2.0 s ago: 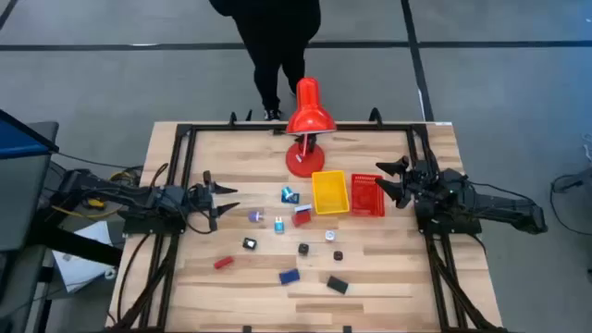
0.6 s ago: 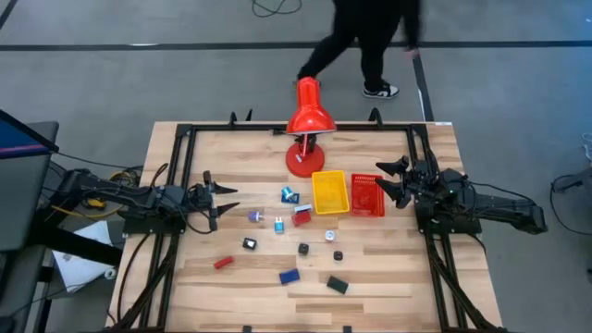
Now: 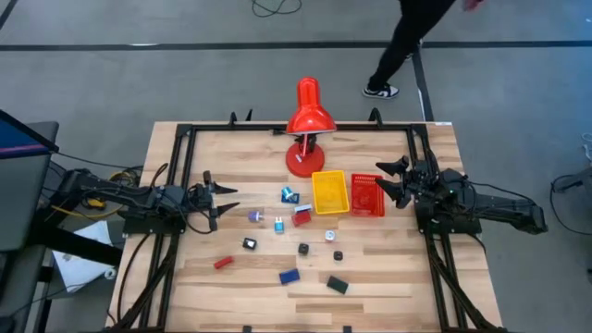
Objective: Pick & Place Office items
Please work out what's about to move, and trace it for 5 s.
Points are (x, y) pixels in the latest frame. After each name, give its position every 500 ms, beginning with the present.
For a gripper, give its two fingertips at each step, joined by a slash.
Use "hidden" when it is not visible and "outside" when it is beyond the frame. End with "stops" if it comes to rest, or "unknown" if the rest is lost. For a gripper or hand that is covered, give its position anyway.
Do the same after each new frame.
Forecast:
robot's right gripper: (375, 178)/(376, 164) (375, 178)/(376, 164) (370, 181)/(375, 164) (371, 175)/(378, 158) (355, 206)/(356, 185) (340, 257)/(341, 237) (337, 262)/(339, 245) (337, 260)/(338, 249) (348, 246)/(349, 238) (366, 193)/(370, 187) (361, 192)/(365, 186)

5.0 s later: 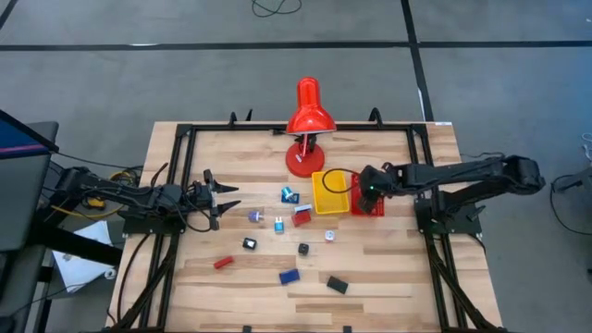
robot's right gripper: (361, 192)/(365, 186) (361, 194)/(365, 188) (362, 195)/(368, 188) (341, 199)/(346, 190) (327, 237)/(327, 223) (321, 255)/(320, 237) (325, 245)/(327, 228) (326, 244)/(329, 227) (329, 239)/(330, 232) (351, 220)/(353, 213) (361, 190)/(364, 184)

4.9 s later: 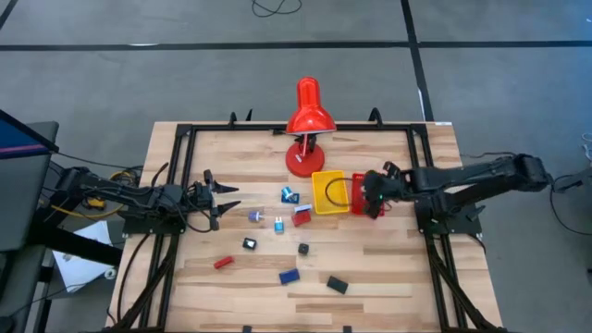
robot's right gripper: (363, 192)/(366, 186) (360, 191)/(362, 185) (357, 193)/(360, 187) (356, 196)/(363, 182) (353, 194)/(360, 179) (351, 226)/(354, 212) (339, 254)/(341, 238) (333, 281)/(337, 263) (337, 290)/(342, 273) (338, 293)/(343, 277) (339, 285)/(343, 273)

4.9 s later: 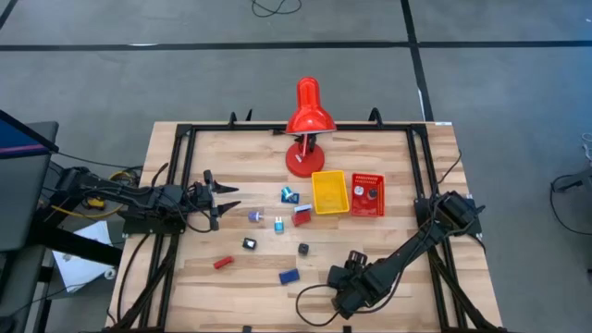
black rectangular eraser: (338, 285) (336, 277) (322, 255) (313, 243) (310, 240) (309, 240) (309, 240) (309, 240) (309, 241) (309, 242) (306, 229)
robot's left gripper: (239, 190)/(241, 201) (239, 188)/(241, 199) (251, 207)/(250, 219) (289, 217)/(288, 230) (297, 225)/(293, 243) (308, 228)/(304, 244) (308, 237)/(305, 245) (308, 238)/(306, 245) (307, 239)/(306, 244) (306, 241)/(304, 245) (298, 218)/(298, 222)
robot's right gripper: (339, 287)/(343, 272) (339, 281)/(342, 272) (325, 264)/(325, 256) (317, 249)/(316, 243) (313, 245)/(311, 239) (312, 246)/(310, 240) (313, 248)/(311, 242) (313, 248)/(311, 242) (313, 248)/(312, 242) (313, 245)/(309, 235) (308, 230)/(305, 216)

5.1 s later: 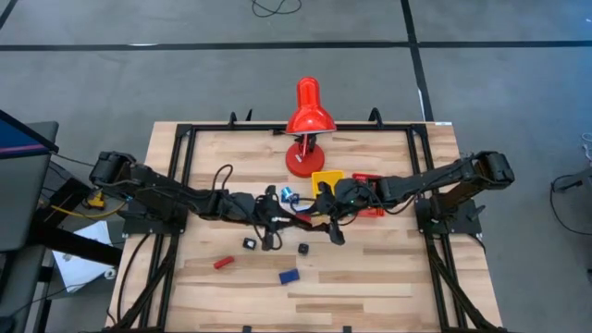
black rectangular eraser: (304, 225) (307, 218) (308, 218) (316, 200) (326, 189) stops
robot's left gripper: (298, 217)/(298, 222) (299, 212)/(299, 216) (299, 211)/(300, 216) (288, 205)/(288, 220) (270, 199)/(270, 216) (269, 200)/(269, 216) (269, 203)/(268, 220) (256, 236)/(251, 258) (221, 246)/(226, 265) (215, 252)/(221, 270) (215, 251)/(221, 270)
robot's right gripper: (307, 229)/(304, 214) (305, 225)/(304, 213) (305, 218)/(305, 215) (318, 206)/(318, 203) (328, 187)/(328, 185) (329, 190)/(330, 185) (329, 186)/(330, 177) (324, 186)/(326, 176) stops

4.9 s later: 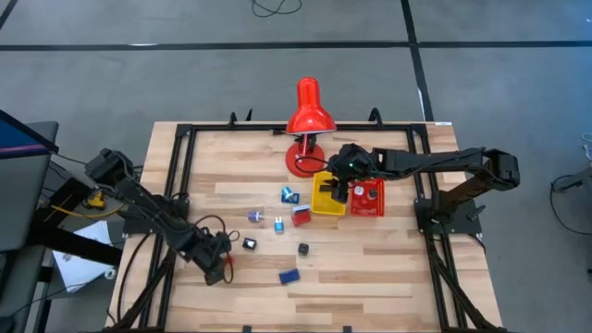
narrow red eraser: (223, 263) (225, 262) (225, 261) (243, 253) (271, 242) (287, 238) (290, 238) (292, 235) (294, 233) (292, 232) (290, 224)
robot's left gripper: (214, 251)/(220, 270) (217, 249)/(223, 266) (216, 252)/(220, 263) (240, 256)/(240, 258) (271, 242)/(271, 244) (289, 242)/(288, 245) (291, 239)/(290, 242) (291, 235)/(291, 238) (292, 234)/(292, 238) (289, 225)/(288, 237) (284, 210)/(282, 226)
robot's right gripper: (324, 181)/(327, 171) (324, 181)/(327, 171) (324, 181)/(327, 172) (311, 194)/(313, 183) (309, 212)/(310, 202) (302, 231)/(300, 220) (297, 246)/(294, 228) (294, 242)/(293, 227) (294, 236)/(293, 232) (301, 234)/(301, 230) (297, 226)/(297, 222)

